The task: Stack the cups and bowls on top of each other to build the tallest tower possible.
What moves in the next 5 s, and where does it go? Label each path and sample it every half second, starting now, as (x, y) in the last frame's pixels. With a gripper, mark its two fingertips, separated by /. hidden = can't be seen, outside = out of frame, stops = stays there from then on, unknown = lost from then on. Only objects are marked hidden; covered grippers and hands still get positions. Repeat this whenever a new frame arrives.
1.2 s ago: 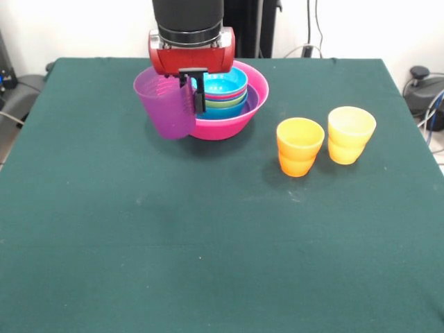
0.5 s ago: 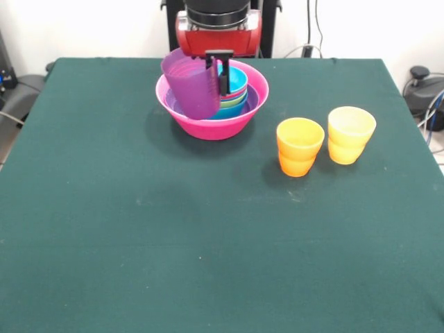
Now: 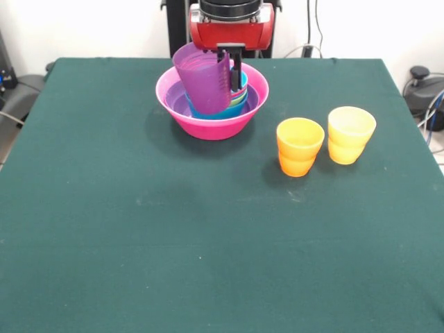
purple cup: (203, 78) (204, 72) (205, 56) (207, 40) (203, 35) (196, 34) (193, 39) (199, 41) (205, 43) (213, 50) (216, 57)
gripper: (233, 91)/(233, 91) (232, 86)/(232, 86) (236, 70)/(236, 70) (238, 51)/(238, 51) (234, 49)/(234, 49) (226, 49)/(226, 49) (222, 53)/(222, 53) (228, 54)/(228, 54) (232, 56)/(232, 56) (240, 61)/(240, 61) (243, 72)/(243, 72)

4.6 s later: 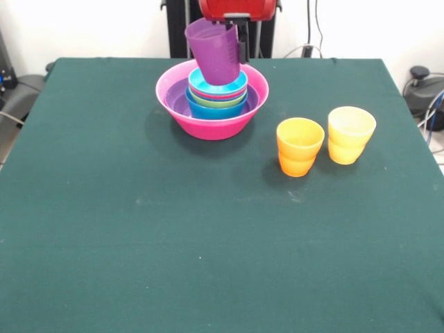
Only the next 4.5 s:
purple cup: (214, 51) (216, 58) (210, 54) (207, 49) (204, 50) (205, 58) (209, 66) stops
gripper: (241, 62)/(241, 62) (243, 72)/(243, 72) (236, 65)/(236, 65) (231, 60)/(231, 60) (230, 61)/(230, 61) (229, 68)/(229, 68) (234, 77)/(234, 77) (232, 81)/(232, 81) stops

